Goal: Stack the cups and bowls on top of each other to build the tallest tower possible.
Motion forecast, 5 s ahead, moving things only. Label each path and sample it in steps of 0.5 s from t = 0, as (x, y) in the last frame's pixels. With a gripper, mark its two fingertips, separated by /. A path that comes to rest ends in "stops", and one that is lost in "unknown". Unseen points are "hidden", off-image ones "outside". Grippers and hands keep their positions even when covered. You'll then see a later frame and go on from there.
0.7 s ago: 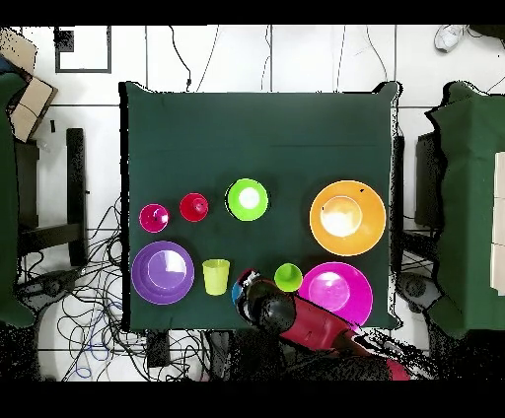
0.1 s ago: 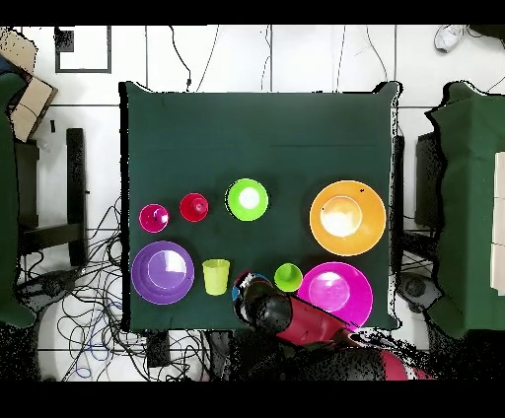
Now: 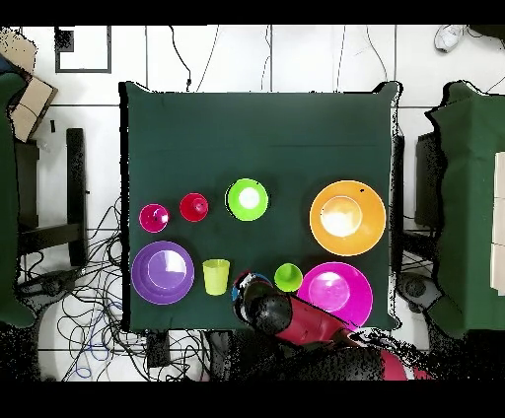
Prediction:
gripper: (248, 277)/(258, 287) (246, 277)/(256, 287) (243, 280)/(252, 290) (242, 280)/(252, 290) (246, 273)/(256, 283) (248, 266)/(257, 275) (246, 264)/(256, 274) (245, 265)/(255, 275) (240, 270)/(250, 279) (236, 275)/(246, 284) (235, 282)/(245, 291)

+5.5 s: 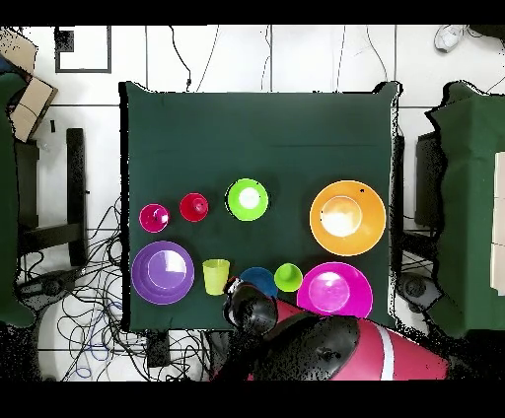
blue bowl: (257, 288) (261, 289) (262, 289) (263, 289) (263, 289) (264, 293) (266, 297) (266, 297) (266, 296) (265, 295) (265, 292)
gripper: (237, 282)/(247, 291) (241, 281)/(251, 290) (243, 282)/(253, 291) (243, 281)/(253, 291) (244, 280)/(253, 290) (248, 282)/(250, 285) (251, 282)/(252, 283) (252, 282)/(252, 283) (254, 280)/(254, 280) (254, 279)/(254, 279) (255, 276)/(255, 276)

